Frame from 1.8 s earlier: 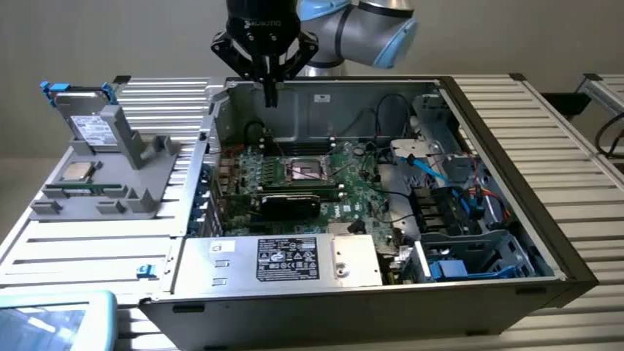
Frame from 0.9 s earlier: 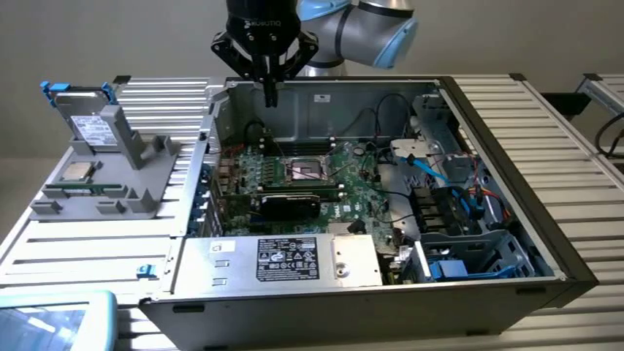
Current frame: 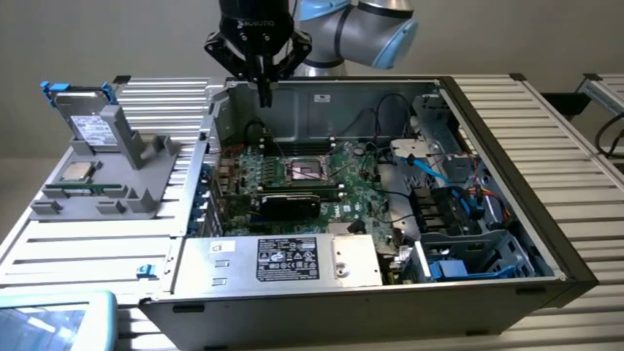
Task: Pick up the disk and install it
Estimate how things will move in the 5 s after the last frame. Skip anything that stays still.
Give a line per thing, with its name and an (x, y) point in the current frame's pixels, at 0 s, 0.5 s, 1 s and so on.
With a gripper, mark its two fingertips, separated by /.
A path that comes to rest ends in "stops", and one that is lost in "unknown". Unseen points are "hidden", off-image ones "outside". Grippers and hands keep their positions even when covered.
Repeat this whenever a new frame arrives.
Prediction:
gripper: (268, 100)/(268, 100) (255, 101)/(254, 101) (238, 101)/(238, 101) (222, 101)/(221, 101) (205, 102)/(205, 102) (189, 103)/(188, 103) (177, 102)/(176, 102) (168, 98)/(168, 98) (158, 94)/(157, 94) (145, 91)/(144, 91) (134, 88)/(134, 88)

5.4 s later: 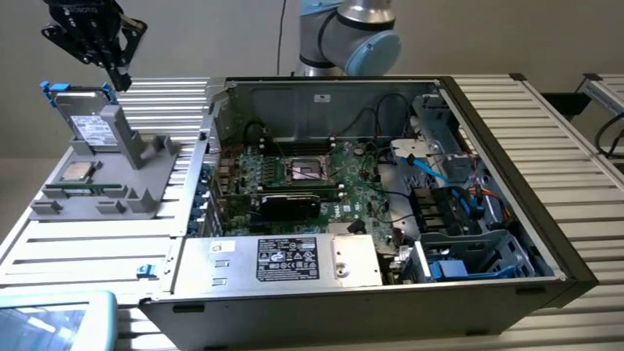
gripper: (127, 85)/(127, 85) (118, 82)/(118, 82) (110, 79)/(109, 79) (102, 76)/(101, 76) (94, 74)/(93, 74) (85, 71)/(85, 71) (78, 69)/(77, 69) (71, 65)/(71, 65) (65, 62)/(64, 62) (59, 59)/(58, 59) (58, 58)/(57, 58)

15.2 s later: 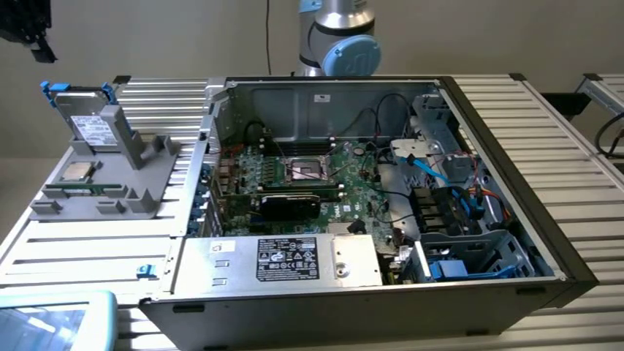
gripper: (52, 60)/(52, 60) (52, 60)/(52, 60) (52, 60)/(52, 60) (54, 59)/(50, 62) (57, 56)/(47, 64) (61, 55)/(45, 68) (64, 59)/(48, 72) (67, 63)/(50, 78) (69, 67)/(52, 83) (71, 72)/(55, 88) (73, 77)/(58, 92)

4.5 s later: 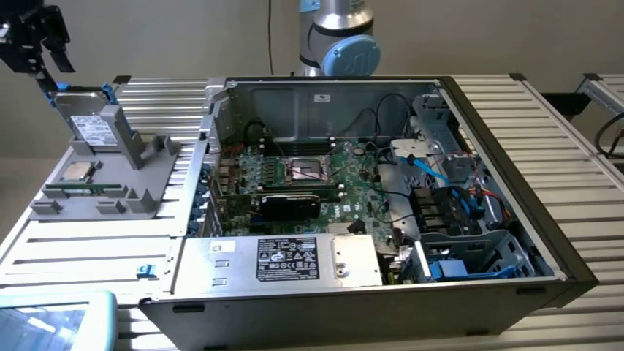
gripper: (71, 72)/(55, 88) (73, 77)/(58, 92) (75, 81)/(60, 97) (77, 85)/(63, 100) (78, 88)/(65, 104) (80, 92)/(68, 108) (83, 96)/(70, 112) stops

